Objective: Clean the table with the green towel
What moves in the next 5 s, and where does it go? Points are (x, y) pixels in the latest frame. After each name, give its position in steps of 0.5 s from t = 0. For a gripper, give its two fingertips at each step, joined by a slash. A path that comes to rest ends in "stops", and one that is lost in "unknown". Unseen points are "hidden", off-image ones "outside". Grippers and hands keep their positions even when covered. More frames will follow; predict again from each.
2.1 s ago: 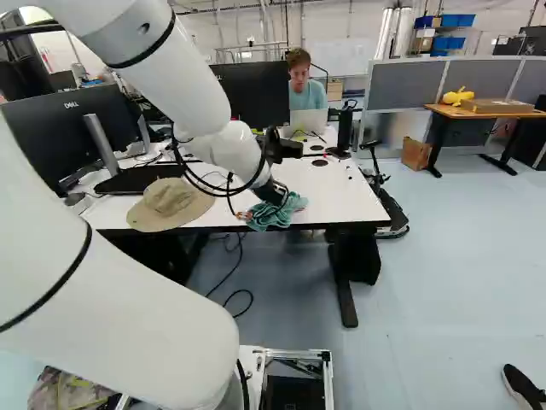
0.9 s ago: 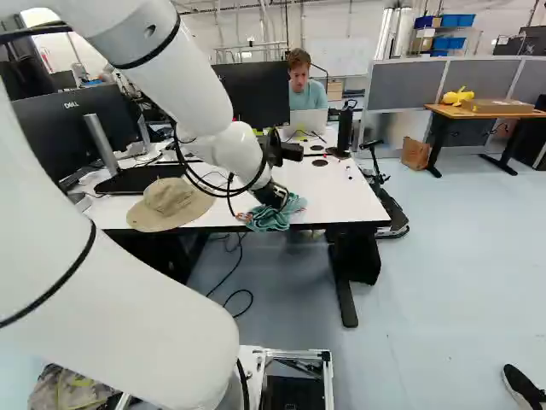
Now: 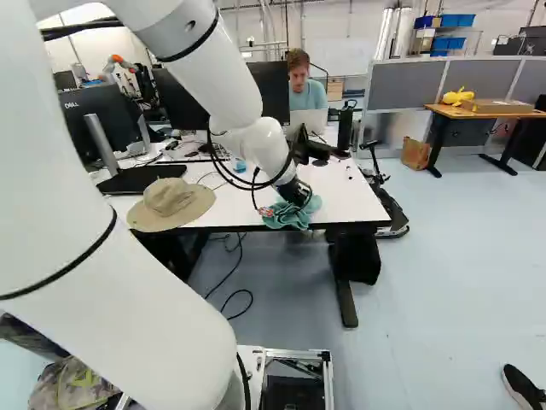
green towel: (292, 212) (294, 205) (288, 203) (280, 203) (287, 206) (295, 209) (295, 202) (292, 196) (286, 198) (287, 204) (296, 208)
robot's right gripper: (302, 211)/(304, 212) (303, 203)/(304, 204) (293, 197)/(295, 198) (285, 202)/(287, 202) (292, 208)/(294, 209) (305, 208)/(307, 209) (305, 200)/(307, 201) (299, 193)/(301, 194) (291, 196)/(293, 197) (294, 204)/(295, 205) (305, 209)/(307, 210)

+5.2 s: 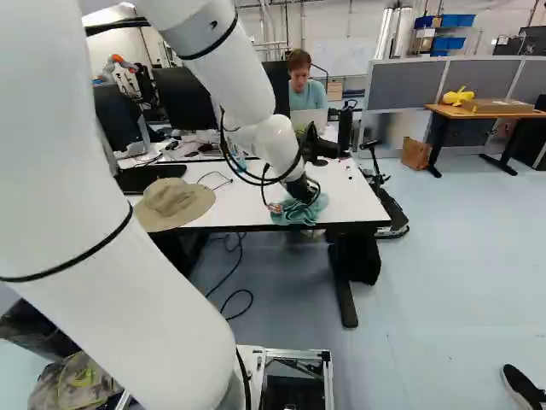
green towel: (299, 209) (299, 202) (293, 196) (282, 194) (269, 195) (266, 197) (263, 199) (260, 199) (259, 199) (259, 194) (259, 186)
robot's right gripper: (309, 209)/(311, 210) (306, 201)/(308, 202) (299, 194)/(300, 195) (287, 189)/(288, 190) (275, 187)/(277, 188) (270, 190)/(272, 191) (269, 191)/(271, 192) (267, 193)/(269, 193) (266, 193)/(268, 194) (266, 190)/(268, 191) (267, 176)/(269, 177)

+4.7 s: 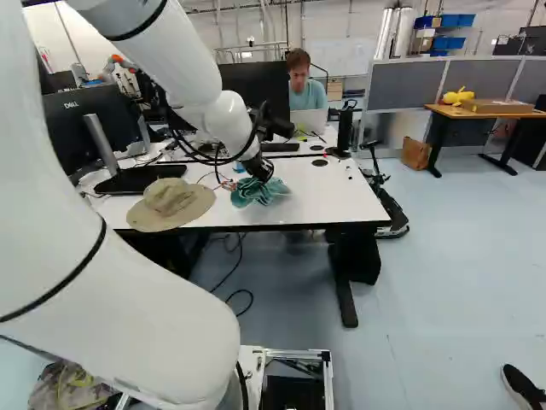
green towel: (258, 191) (259, 182) (260, 174) (259, 167) (256, 162) (256, 167) (256, 173) stops
robot's right gripper: (266, 185)/(268, 186) (267, 172)/(269, 173) (268, 166)/(269, 167) (266, 161)/(268, 162) (264, 156)/(266, 157) (262, 152)/(264, 153) (252, 147)/(273, 155) (247, 148)/(274, 159) (248, 152)/(277, 164) (251, 157)/(280, 169) (254, 162)/(284, 176)

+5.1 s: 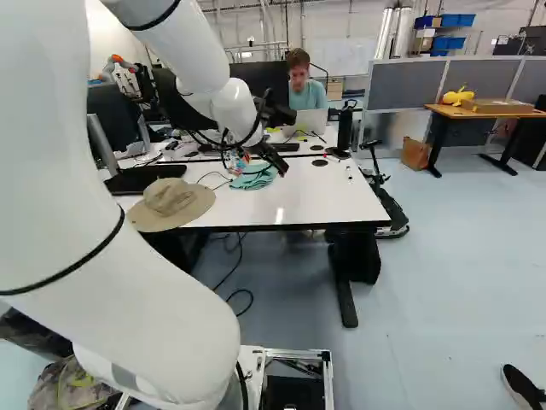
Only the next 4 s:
robot's right gripper: (254, 163)/(285, 177) (255, 164)/(286, 178) (255, 167)/(287, 180) (256, 172)/(288, 183) (254, 178)/(288, 187) (248, 185)/(284, 190) (241, 191)/(278, 193) (236, 195)/(273, 195) (233, 196)/(271, 196)

